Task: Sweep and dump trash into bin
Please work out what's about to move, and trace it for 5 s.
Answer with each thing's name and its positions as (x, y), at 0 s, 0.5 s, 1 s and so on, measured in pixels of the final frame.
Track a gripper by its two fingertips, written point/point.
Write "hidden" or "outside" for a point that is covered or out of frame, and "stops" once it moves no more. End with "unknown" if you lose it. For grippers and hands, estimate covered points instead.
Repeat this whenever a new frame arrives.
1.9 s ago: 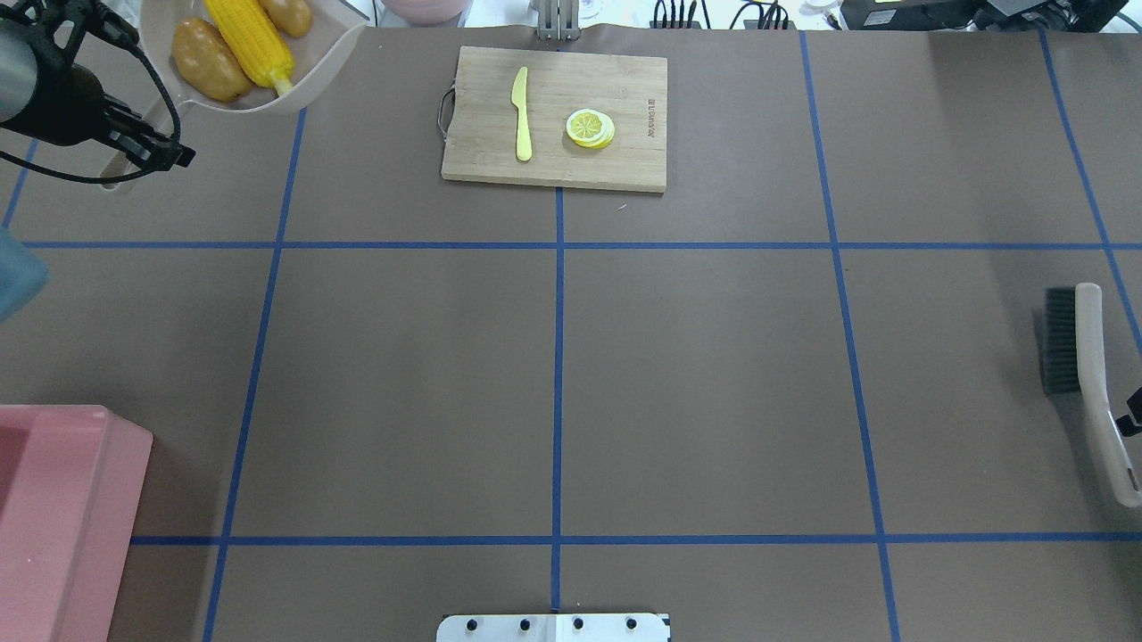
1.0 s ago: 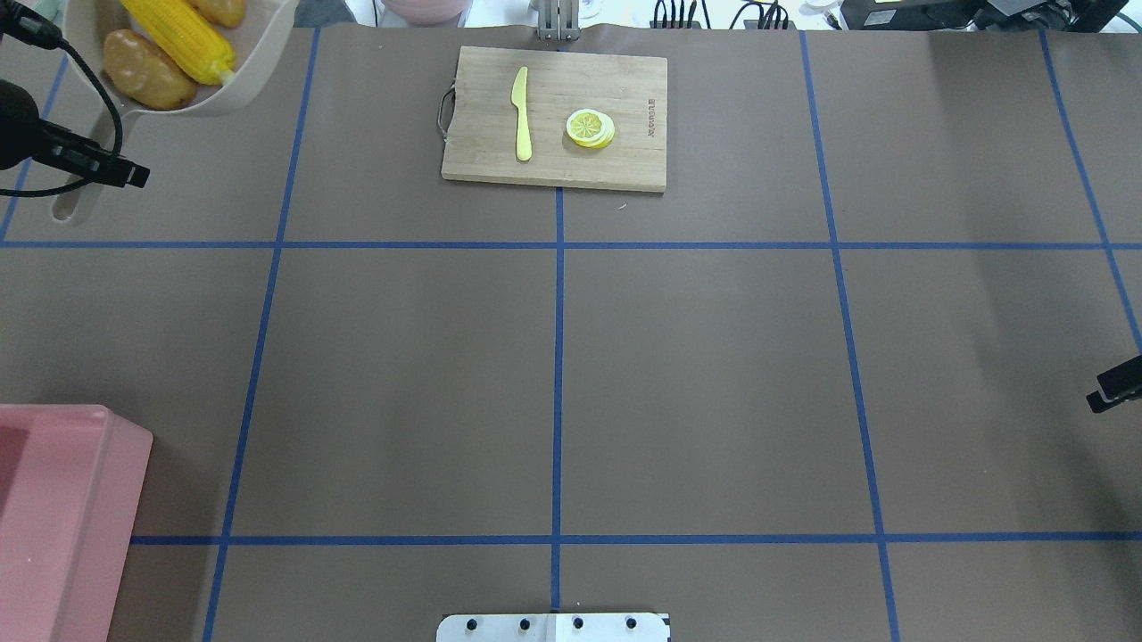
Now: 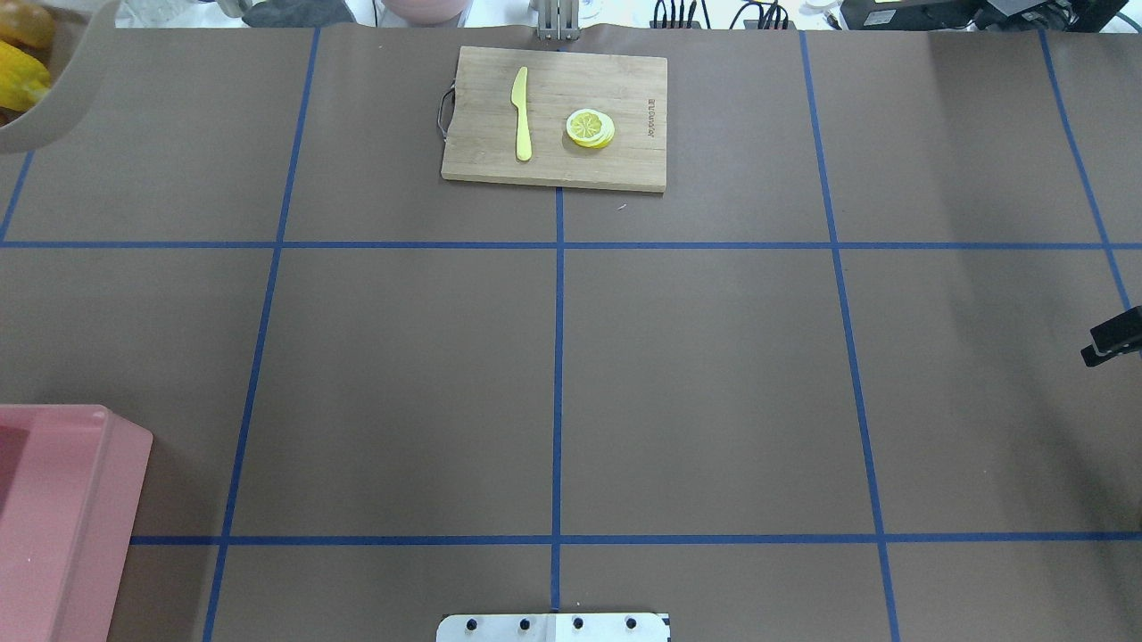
robot's right gripper: (1090, 359)/outside outside outside outside outside outside outside stops

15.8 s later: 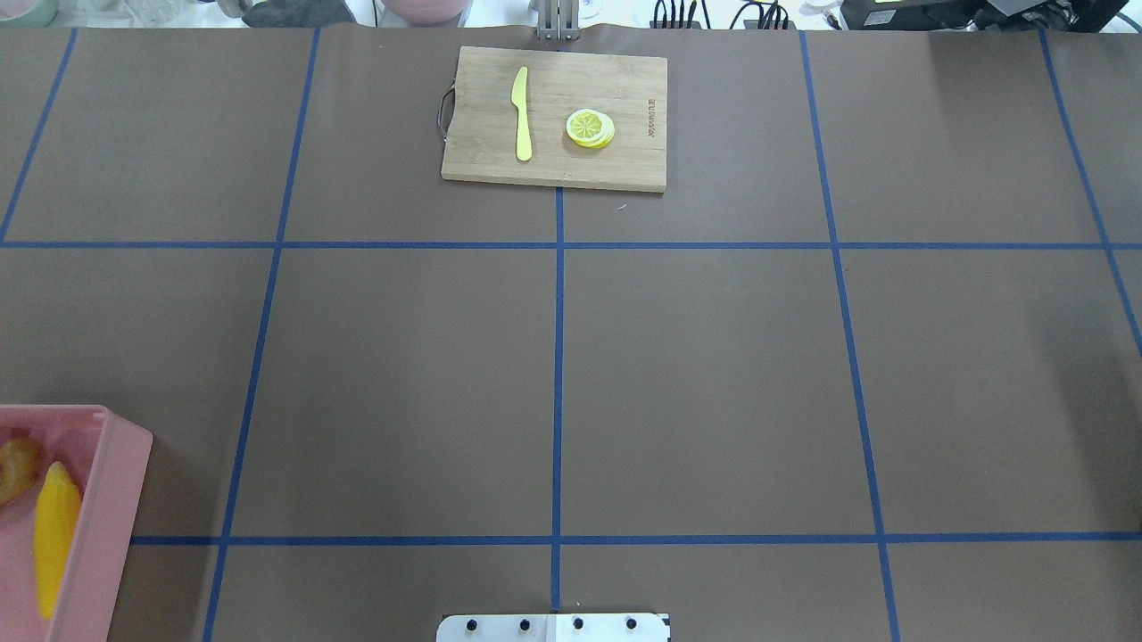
yellow corn cob: (55, 537) (62, 545) (62, 544) (61, 542) (61, 542) (58, 552) stops

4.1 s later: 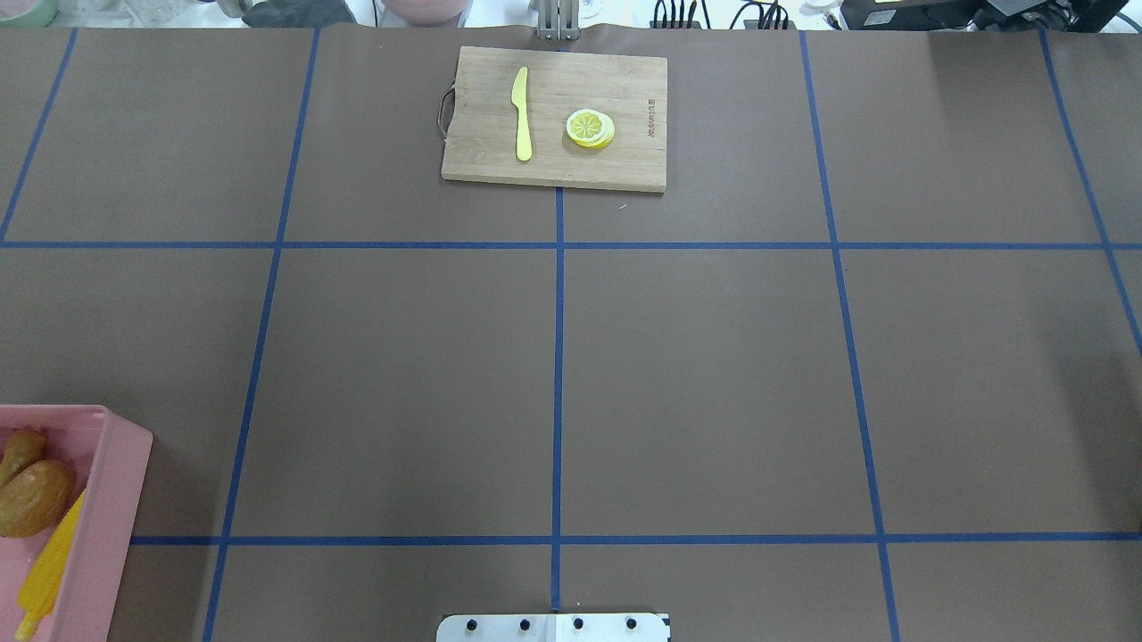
white dustpan: hidden hidden hidden hidden hidden hidden hidden (6, 136) (23, 99) (96, 127) (180, 151)
robot's left gripper: outside outside outside outside outside outside outside outside outside outside (44, 225)/(56, 247)

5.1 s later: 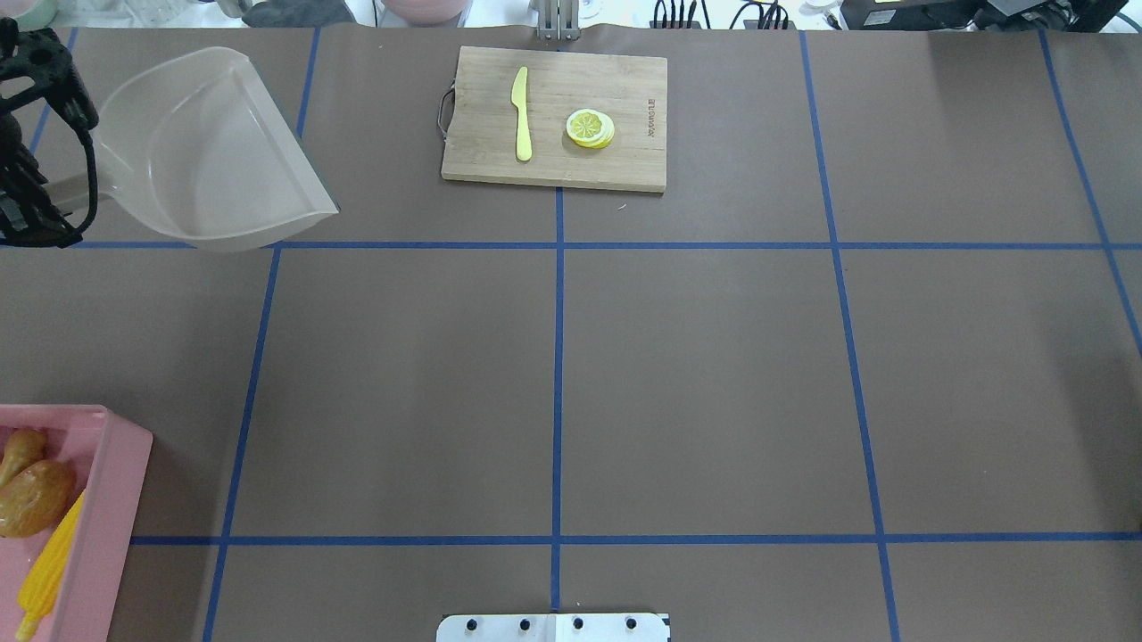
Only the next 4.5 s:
white dustpan: (196, 155) (285, 244) (342, 325) (376, 370) (395, 389) (415, 408) (424, 419) stops
robot's left gripper: (62, 228)/(71, 250) (157, 274)/(157, 299) (223, 337)/(221, 362) (282, 400)/(279, 425) (311, 417)/(309, 440) (314, 419)/(312, 443) (322, 405)/(318, 451) (290, 367)/(287, 439) (214, 288)/(228, 355) (97, 191)/(144, 245)

